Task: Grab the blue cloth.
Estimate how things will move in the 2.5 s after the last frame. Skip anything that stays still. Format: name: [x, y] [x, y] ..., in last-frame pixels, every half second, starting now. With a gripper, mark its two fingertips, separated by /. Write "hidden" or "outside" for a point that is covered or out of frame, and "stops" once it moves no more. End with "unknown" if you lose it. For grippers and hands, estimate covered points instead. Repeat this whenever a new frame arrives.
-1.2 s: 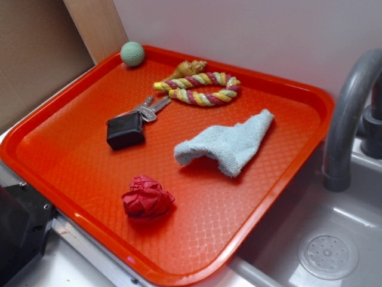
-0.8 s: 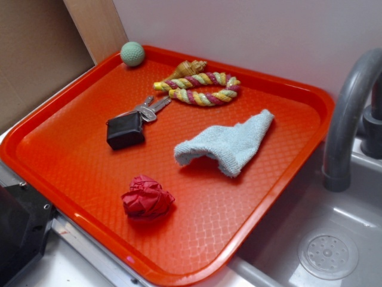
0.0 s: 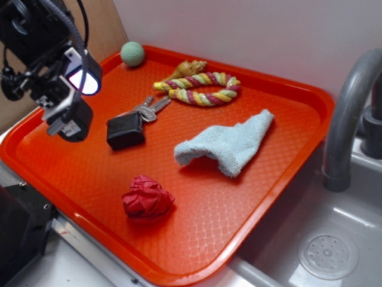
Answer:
light blue cloth: [226, 143] [226, 143] [226, 143] [230, 142] [204, 136] [116, 61]
black robot gripper: [93, 91]/[79, 138] [110, 100]/[98, 146] [195, 144]/[194, 187] [210, 145]/[213, 175] [183, 141]/[188, 158] [100, 55]/[107, 68]

